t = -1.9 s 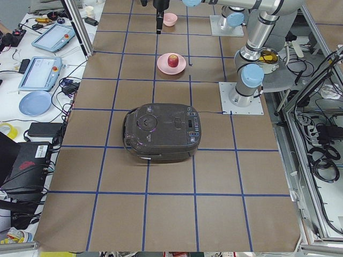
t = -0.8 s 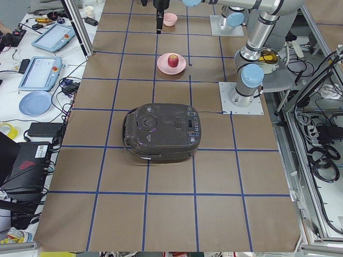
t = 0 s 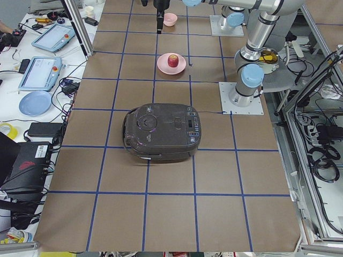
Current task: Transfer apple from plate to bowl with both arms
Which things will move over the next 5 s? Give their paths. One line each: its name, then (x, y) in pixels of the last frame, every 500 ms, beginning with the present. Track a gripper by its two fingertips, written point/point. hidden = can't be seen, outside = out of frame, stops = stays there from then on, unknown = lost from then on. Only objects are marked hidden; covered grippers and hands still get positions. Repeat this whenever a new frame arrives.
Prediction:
red apple: (173, 60) (173, 60) (173, 60) (173, 60) (173, 60) (173, 60) (173, 60) (173, 60) (173, 60) (171, 58) (163, 50)
robot's left gripper: (159, 35)/(159, 24) (159, 35)/(160, 24) (161, 36)/(162, 25) (161, 39)/(161, 28) (162, 47)/(161, 37) (166, 56)/(164, 47) (170, 63)/(168, 55) (173, 67)/(171, 59) (174, 68)/(172, 61) (171, 66)/(170, 60) (163, 56)/(162, 49)
robot's right gripper: outside outside outside outside outside (167, 11)/(167, 6) (172, 21)/(172, 16) (173, 23)/(173, 18) (172, 20)/(172, 20) (171, 22)/(171, 22) (174, 34)/(174, 34)

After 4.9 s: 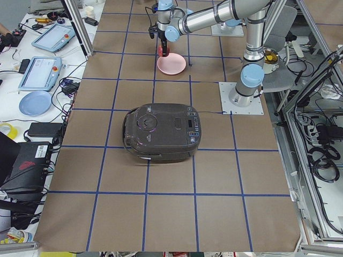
red apple: (163, 51) (160, 42) (160, 41) (160, 41) (163, 39) (167, 35) (170, 33) (171, 34) (171, 36) stops
robot's left gripper: (164, 57)/(163, 51) (160, 49)/(159, 41) (161, 48)/(159, 40) (162, 48)/(159, 41) (165, 46)/(161, 38) (170, 40)/(166, 33) (174, 37)/(169, 31) (174, 41)/(170, 35) (175, 42)/(171, 36) (175, 41)/(170, 34) (172, 34)/(169, 26)
robot's right gripper: (173, 32)/(173, 32) (177, 38)/(177, 38) (175, 38)/(176, 38) (175, 39)/(176, 37) (168, 30)/(171, 24) (162, 12)/(164, 6) (160, 5)/outside (160, 3)/outside (160, 2)/outside (159, 1)/outside outside

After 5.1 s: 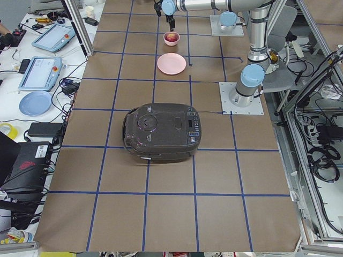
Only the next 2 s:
robot's left gripper: (172, 33)/(169, 25) (176, 22)/(175, 13) (168, 30)/(168, 19) (160, 36)/(161, 24) (159, 37)/(160, 26)

